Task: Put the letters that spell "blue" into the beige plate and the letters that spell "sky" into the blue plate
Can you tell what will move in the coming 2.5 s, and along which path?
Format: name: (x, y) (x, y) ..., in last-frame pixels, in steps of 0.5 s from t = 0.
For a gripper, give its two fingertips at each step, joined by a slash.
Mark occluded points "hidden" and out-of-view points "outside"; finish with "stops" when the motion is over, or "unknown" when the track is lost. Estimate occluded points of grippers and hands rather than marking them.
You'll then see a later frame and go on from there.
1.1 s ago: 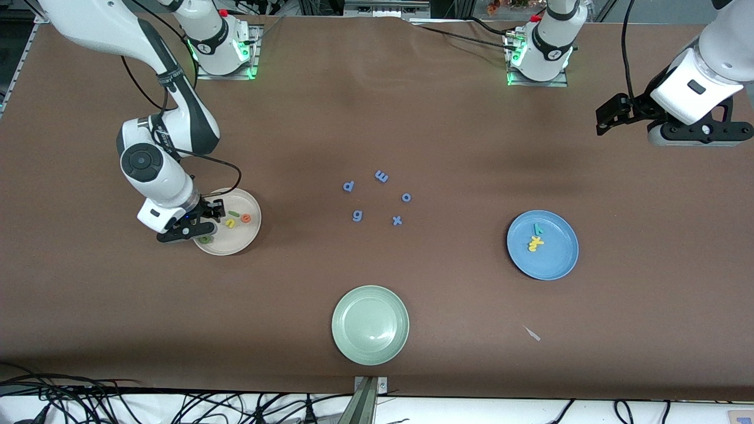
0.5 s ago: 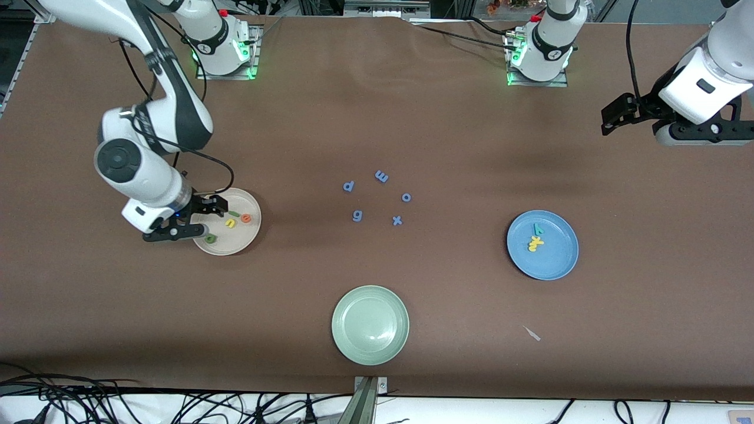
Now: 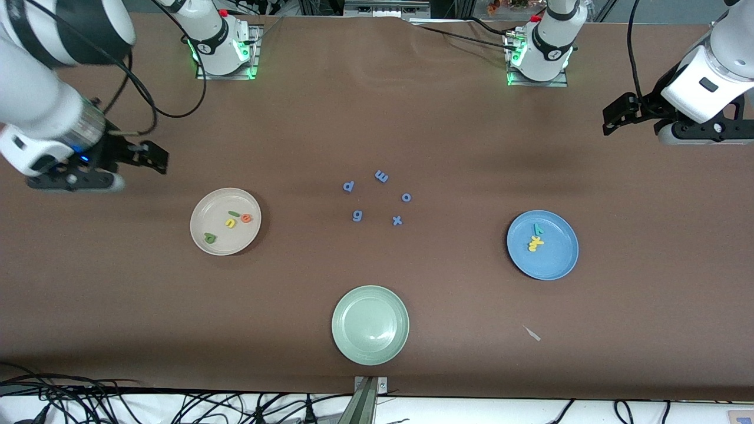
robot's right gripper: (118, 170)/(162, 170) (90, 149)/(135, 152) (86, 146)/(131, 149) (74, 143)/(120, 146) stops

